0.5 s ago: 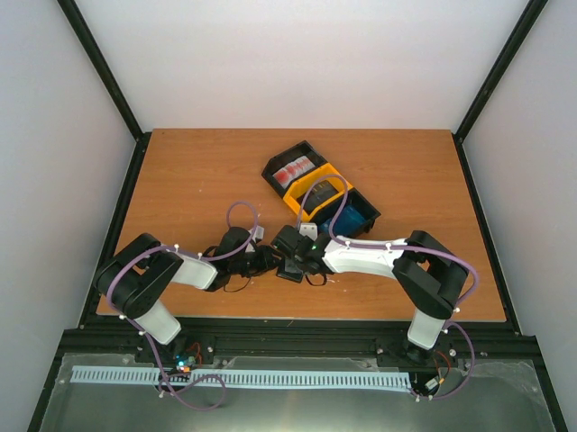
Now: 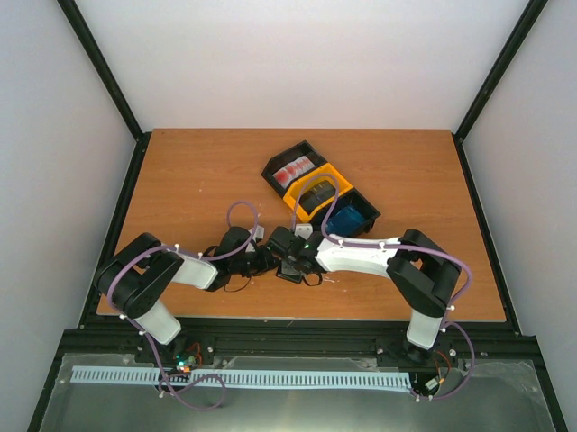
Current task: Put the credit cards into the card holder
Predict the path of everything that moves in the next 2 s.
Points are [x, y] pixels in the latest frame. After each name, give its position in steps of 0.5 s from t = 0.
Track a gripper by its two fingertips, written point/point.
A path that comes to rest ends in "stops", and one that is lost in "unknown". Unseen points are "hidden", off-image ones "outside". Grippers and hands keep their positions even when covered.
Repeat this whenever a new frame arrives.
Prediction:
robot's left gripper: [278, 262]/[284, 259] [278, 262]/[284, 259] [279, 261]/[285, 258] [265, 261]/[277, 256] [226, 218]/[252, 215]
robot's right gripper: [296, 261]/[299, 261] [297, 262]/[298, 262] [297, 263]/[298, 263] [300, 246]/[313, 247] [356, 232]/[383, 237]

